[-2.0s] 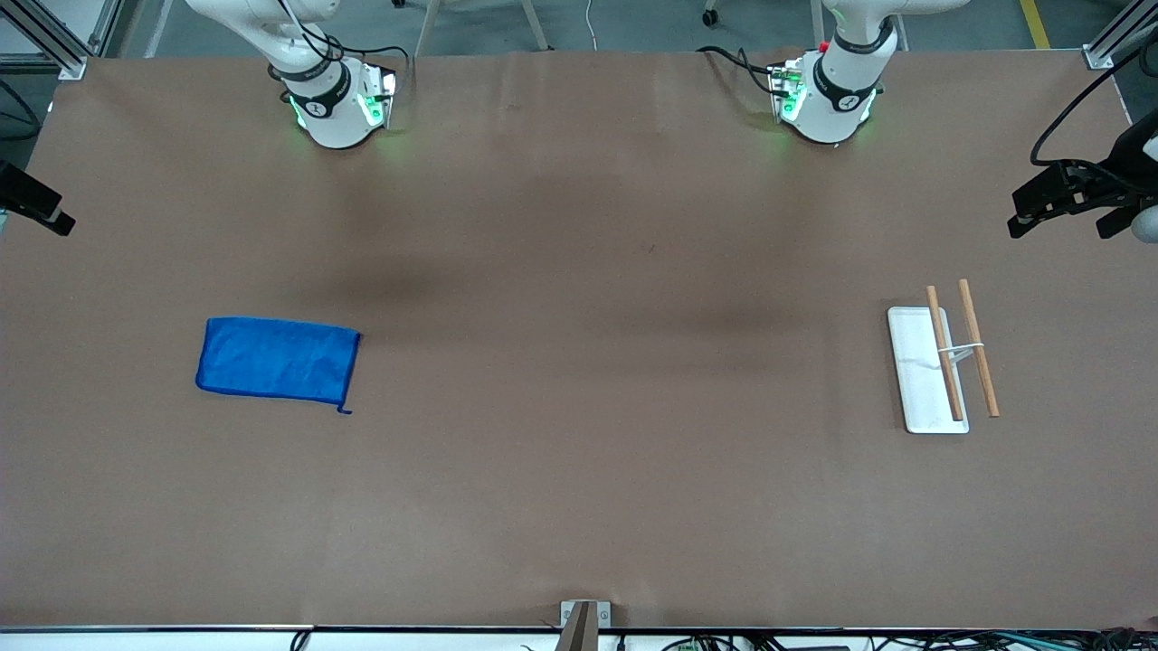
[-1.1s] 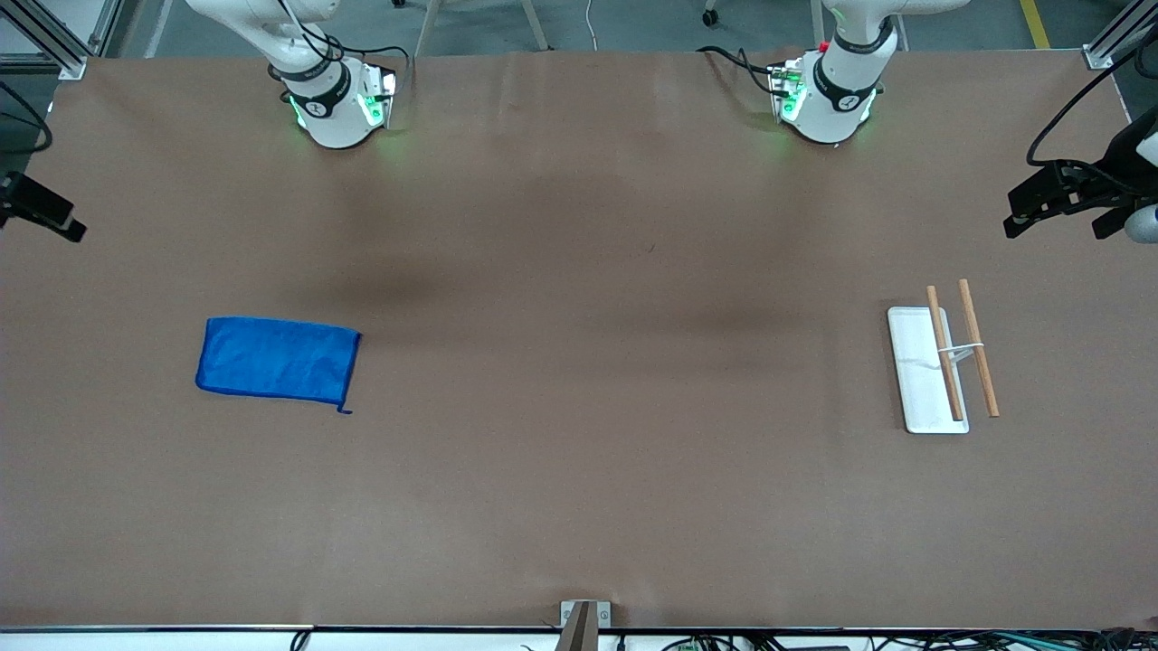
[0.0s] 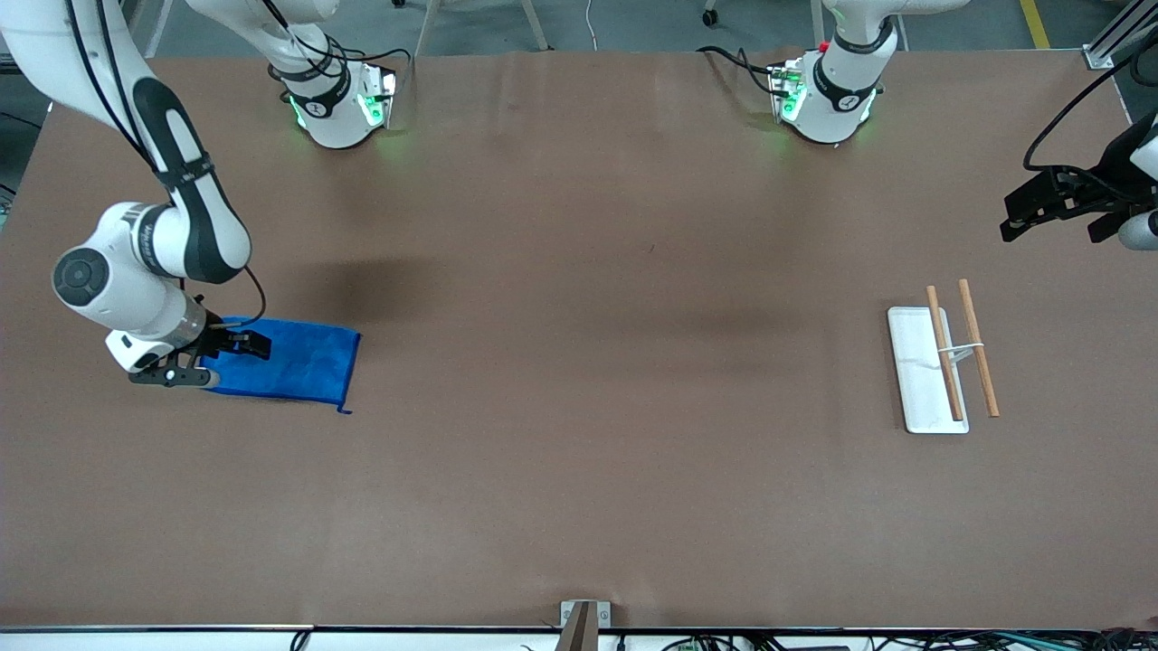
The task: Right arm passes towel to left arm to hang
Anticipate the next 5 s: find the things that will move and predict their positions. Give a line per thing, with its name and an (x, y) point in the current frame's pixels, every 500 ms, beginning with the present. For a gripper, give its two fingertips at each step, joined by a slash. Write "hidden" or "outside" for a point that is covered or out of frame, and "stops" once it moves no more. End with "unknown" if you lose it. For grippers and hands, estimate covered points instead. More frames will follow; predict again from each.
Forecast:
blue towel: (277, 360) (277, 360) (277, 360) (279, 362) (283, 362) (280, 361) (427, 338) (543, 288) (660, 239) (691, 208) (719, 178)
robot's left gripper: (1007, 234)/(1087, 235) (1007, 235)/(1087, 235) (1007, 235)/(1087, 235) (1007, 235)/(1087, 235) (1008, 235)/(1088, 235) (1010, 234)/(1091, 235) (1008, 234)/(1088, 235) (934, 201)/(989, 221) (848, 198)/(874, 224) (798, 219)/(799, 239) (787, 205)/(770, 221)
robot's right gripper: (219, 353)/(266, 354) (232, 359)/(276, 360) (244, 358)/(281, 358) (258, 360)/(269, 360) (243, 358)/(246, 358) (256, 357)/(259, 357) (402, 331)/(405, 331) (550, 296)/(552, 295) (650, 237)/(652, 237) (691, 203)/(691, 204) (715, 176)/(715, 176)

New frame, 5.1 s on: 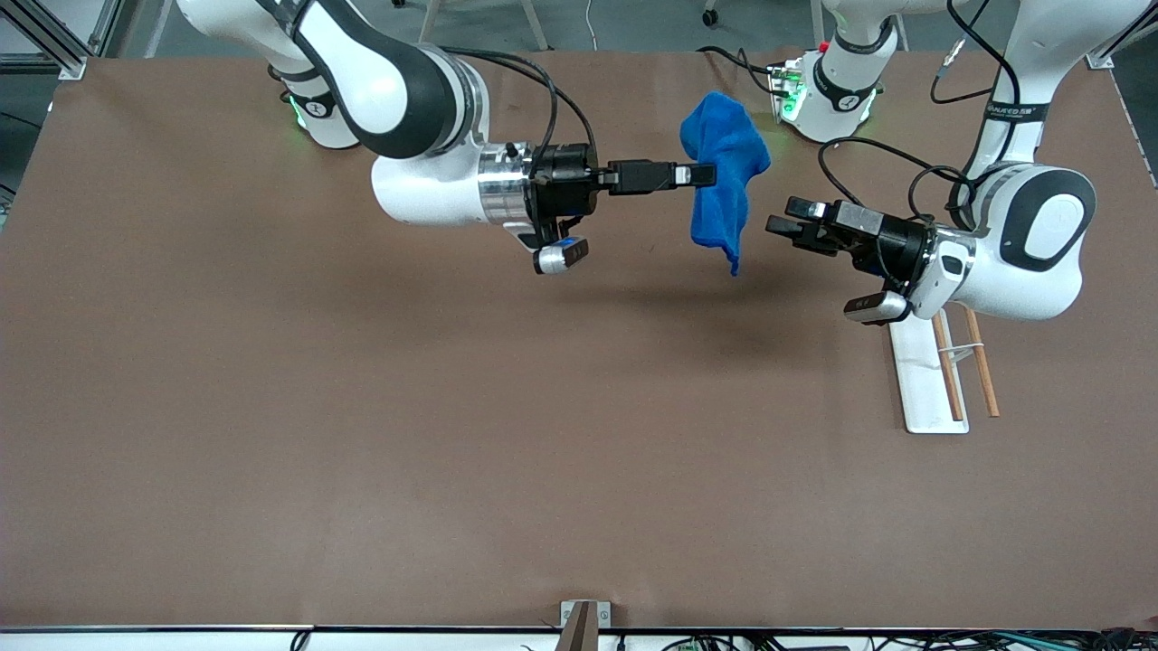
blue towel: (724, 174) (732, 178) (746, 183) (746, 184) (746, 184) (749, 189) (743, 214) (728, 288) (792, 316) (868, 331) (952, 334)
robot's left gripper: (787, 204)/(769, 221) (795, 185)/(763, 202) (775, 178)/(746, 197) (785, 194)/(752, 213) (770, 203)/(744, 219) (760, 212)/(755, 216) (767, 219)/(766, 220) (796, 239)/(795, 240) (847, 285)/(846, 285) (907, 310)/(907, 310) (1007, 313)/(1007, 314)
robot's right gripper: (718, 172)/(718, 172) (733, 178)/(733, 178) (746, 180)/(747, 180) (748, 179)/(748, 179) (747, 182)/(747, 182) (747, 183)/(747, 183) (733, 217)/(733, 218) (651, 292)/(666, 286) (502, 371)/(529, 361) (327, 393)/(370, 388) (159, 376)/(213, 379)

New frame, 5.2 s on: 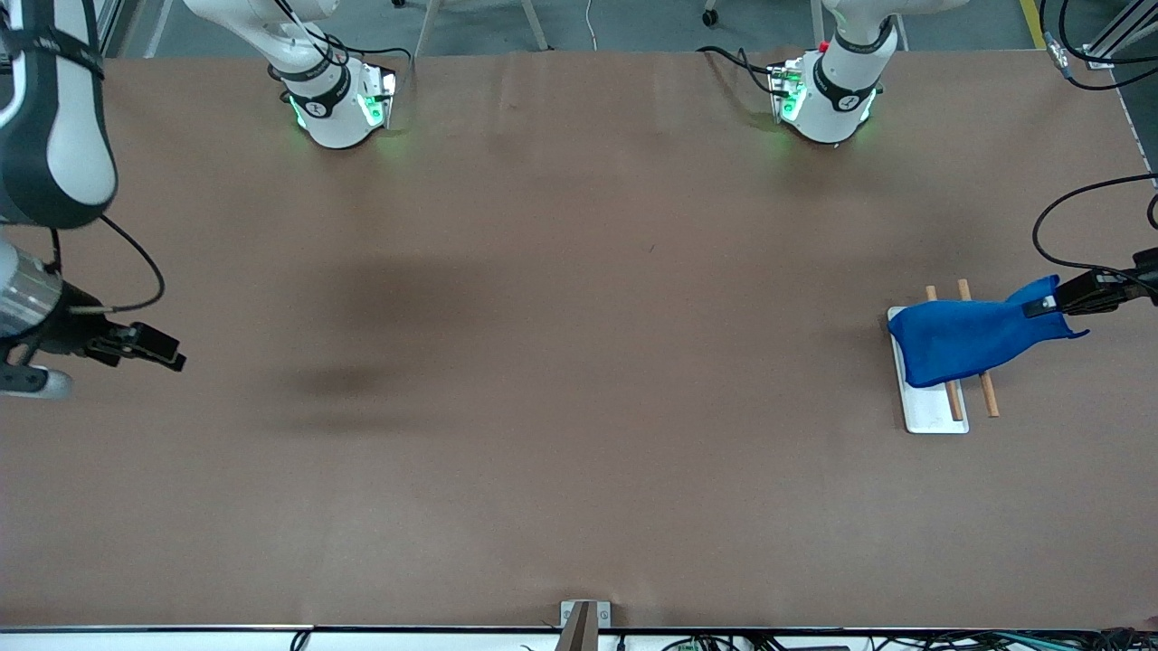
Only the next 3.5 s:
blue towel: (979, 335) (984, 337) (988, 338) (956, 343) (945, 344) stops
robot's left gripper: (1024, 312)/(1024, 312) (1036, 321)/(1036, 322) (1052, 329)/(1052, 330) (1052, 325)/(1062, 330) (1114, 322)/(1151, 335) (1074, 311)/(1143, 325) (1003, 263)/(1081, 276) (1034, 228)/(1120, 239)
robot's right gripper: (124, 360)/(182, 365) (42, 267)/(108, 279) outside/(57, 225) outside/(42, 228) outside/(32, 232) outside/(36, 233) stops

